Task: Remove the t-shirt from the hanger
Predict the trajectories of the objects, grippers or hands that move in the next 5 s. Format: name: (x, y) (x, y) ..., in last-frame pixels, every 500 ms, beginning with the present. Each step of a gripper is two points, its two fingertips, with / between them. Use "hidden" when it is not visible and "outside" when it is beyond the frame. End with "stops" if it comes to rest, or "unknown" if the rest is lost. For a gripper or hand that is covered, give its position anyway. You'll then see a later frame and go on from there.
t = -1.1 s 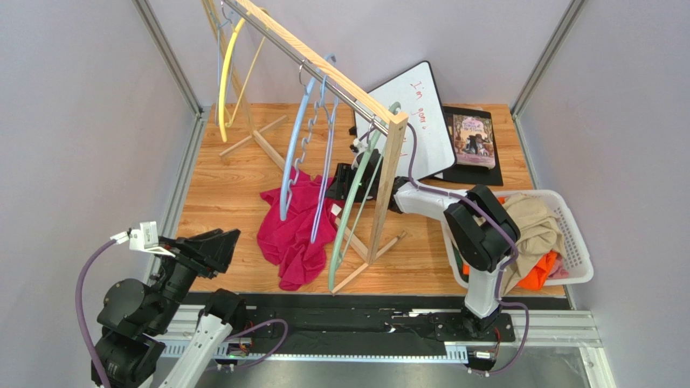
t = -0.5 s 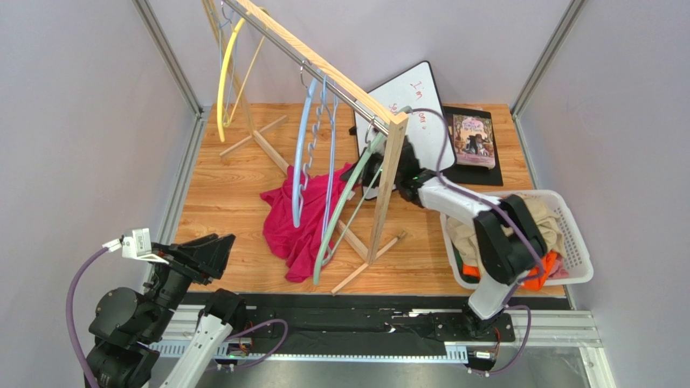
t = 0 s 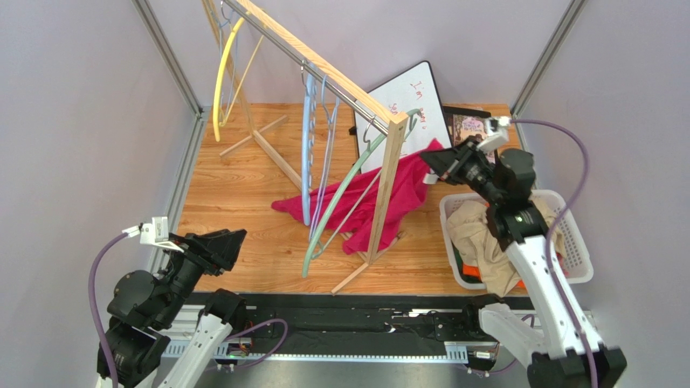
magenta t-shirt: (373, 196) (469, 183) (546, 177) (583, 178) (588, 217) (516, 203) (505, 216) (493, 221) (492, 218) (500, 216) (505, 216)
robot's left gripper: (229, 229)/(244, 228) (235, 221)/(249, 221) (235, 223)/(249, 223) (239, 222)/(253, 222) (244, 221)/(258, 221) (243, 222)/(257, 222) (248, 222)/(261, 223) (257, 230)/(269, 230) (260, 230)/(272, 229) (280, 233)/(290, 231) (305, 242)/(310, 241)
robot's right gripper: (421, 154)/(421, 154) (529, 111)/(529, 111) (660, 75)/(660, 75) outside outside (554, 123)/(554, 123) (553, 194)/(553, 194) (508, 240)/(508, 240) (513, 217)/(540, 248) (418, 219)/(446, 225) (391, 250)/(412, 250)

